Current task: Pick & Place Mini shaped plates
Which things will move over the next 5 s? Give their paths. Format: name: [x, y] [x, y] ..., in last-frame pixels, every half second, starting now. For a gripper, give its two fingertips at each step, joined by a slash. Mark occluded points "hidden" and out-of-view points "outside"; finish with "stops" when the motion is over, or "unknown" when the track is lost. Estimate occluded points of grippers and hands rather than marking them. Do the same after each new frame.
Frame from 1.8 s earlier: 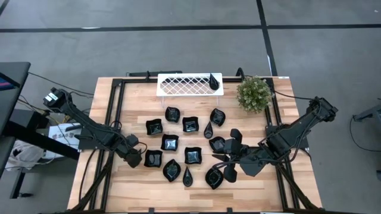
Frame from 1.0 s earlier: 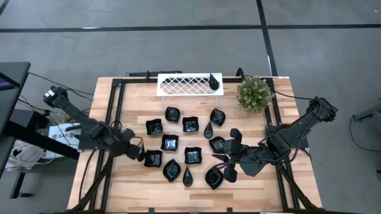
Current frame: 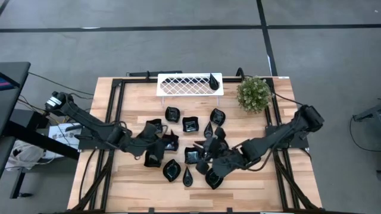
robot's left gripper: [172, 142]/[172, 142] [174, 145]/[174, 145] [172, 141]/[172, 141] [170, 134]/[170, 134] [168, 135]/[168, 135] [167, 140]/[167, 140] [167, 141]/[167, 141] [171, 142]/[171, 142] stops
robot's right gripper: [193, 143]/[195, 140] [184, 140]/[185, 138] [180, 138]/[183, 133] [180, 134]/[185, 130] [176, 135]/[180, 132] [175, 142]/[179, 138] [175, 144]/[179, 140] [174, 141]/[177, 138] stops

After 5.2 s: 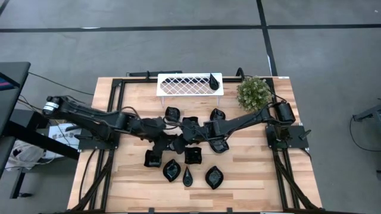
black teardrop dish: [174, 141] [181, 128] [196, 100] [211, 80] [214, 82] stops
robot's left gripper: [170, 138]/[171, 142] [163, 130]/[163, 134] [164, 125]/[164, 129] [164, 105]/[165, 109] [164, 100]/[165, 104] [164, 100]/[165, 104] [164, 100]/[165, 104] [164, 100]/[165, 104] [162, 100]/[164, 104] [156, 110]/[156, 115] [143, 115]/[142, 120]
robot's right gripper: [175, 140]/[175, 140] [179, 128]/[179, 128] [199, 91]/[199, 91] [213, 73]/[214, 73] [215, 78]/[215, 78] [215, 78]/[215, 78] [214, 78]/[215, 77] [213, 78]/[214, 76] [211, 62]/[214, 58] [209, 64]/[211, 59] [198, 85]/[200, 80]

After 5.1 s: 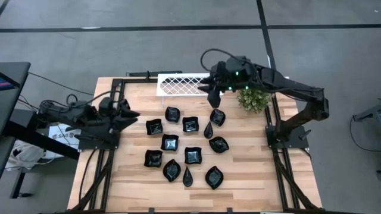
robot's left gripper: [141, 115]/[138, 119] [145, 123]/[143, 126] [145, 125]/[142, 128] [150, 130]/[148, 133] [151, 131]/[149, 133] [153, 133]/[151, 136] [155, 137]/[153, 140] stops
robot's right gripper: [197, 89]/[199, 84] [192, 122]/[192, 116] [191, 149]/[190, 143] [197, 151]/[197, 145] [202, 149]/[203, 143] [192, 162]/[193, 157] [192, 177]/[193, 172] [189, 181]/[190, 177] [190, 178]/[192, 174] [189, 176]/[192, 169] [190, 177]/[193, 171]

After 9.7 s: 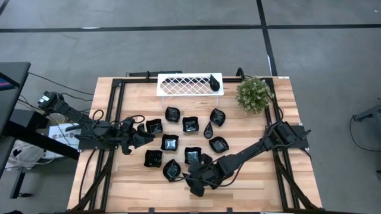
black teardrop dish: [189, 180] [186, 154] [203, 92] [214, 79] [214, 82] stops
robot's left gripper: [155, 137]/[153, 140] [155, 137]/[153, 140] [157, 128]/[156, 130] [158, 120]/[157, 123] [158, 120]/[157, 123] [158, 121]/[157, 124] [157, 128]/[156, 131] [157, 129]/[155, 131] [157, 129]/[155, 131] [157, 132]/[155, 134] [157, 131]/[155, 134]
robot's right gripper: [192, 176]/[192, 176] [189, 149]/[189, 149] [207, 86]/[207, 86] [216, 77]/[216, 77] [216, 80]/[217, 80] [213, 76]/[214, 75] [209, 68]/[209, 66] [214, 77]/[214, 76] [214, 74]/[214, 73] [217, 69]/[217, 67] [204, 114]/[204, 113]

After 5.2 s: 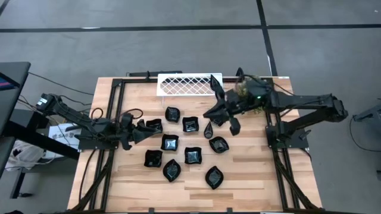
robot's left gripper: [155, 131]/[153, 134] [141, 142]/[136, 146] [139, 140]/[134, 144] [143, 139]/[138, 143] [155, 142]/[154, 146] [159, 148]/[157, 152] stops
robot's right gripper: [204, 118]/[203, 117] [213, 89]/[213, 88] [201, 85]/[201, 84] [204, 114]/[203, 113] [210, 137]/[211, 137] [208, 134]/[208, 134] [208, 133]/[211, 132] stops

